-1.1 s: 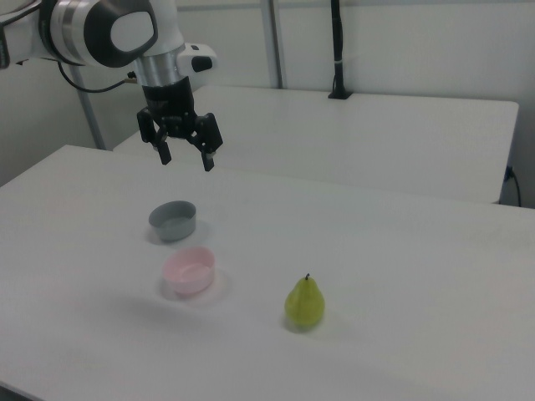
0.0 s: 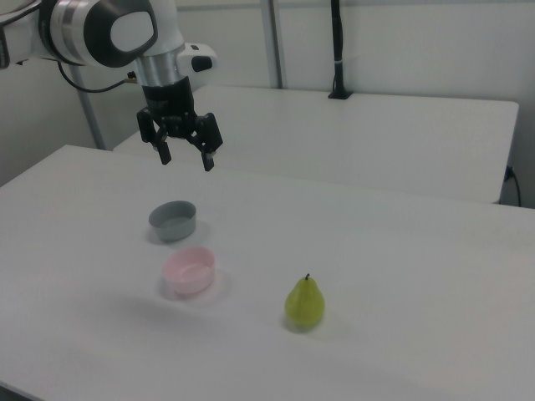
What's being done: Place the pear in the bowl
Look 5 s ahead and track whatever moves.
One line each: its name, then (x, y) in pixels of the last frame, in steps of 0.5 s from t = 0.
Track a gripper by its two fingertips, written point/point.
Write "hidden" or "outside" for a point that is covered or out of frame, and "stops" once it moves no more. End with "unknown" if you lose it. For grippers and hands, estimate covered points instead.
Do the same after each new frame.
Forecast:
green pear: (305, 303) (305, 303) (305, 303) (305, 303) (305, 303) (305, 303) (304, 302) (282, 276) (254, 248) (195, 206) (190, 225)
gripper: (209, 169)/(170, 163) (224, 170)/(181, 168) (264, 190)/(217, 192) (305, 234)/(260, 234) (321, 267)/(278, 266) (326, 293)/(283, 290) (321, 301)/(290, 299) (317, 294)/(286, 291) (271, 245)/(240, 244) (211, 205)/(182, 202) (193, 227)/(166, 224)

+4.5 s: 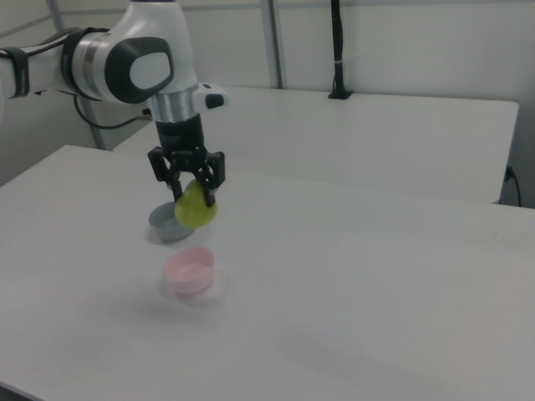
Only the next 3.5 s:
green pear: (196, 205) (190, 223) (185, 242) (185, 254) (190, 259) stops
gripper: (214, 205)/(185, 202) (193, 225)/(166, 222) (193, 243)/(167, 240) (200, 256)/(175, 255) (206, 260)/(178, 259) (212, 245)/(177, 244) (216, 198)/(181, 198) (222, 168)/(186, 160)

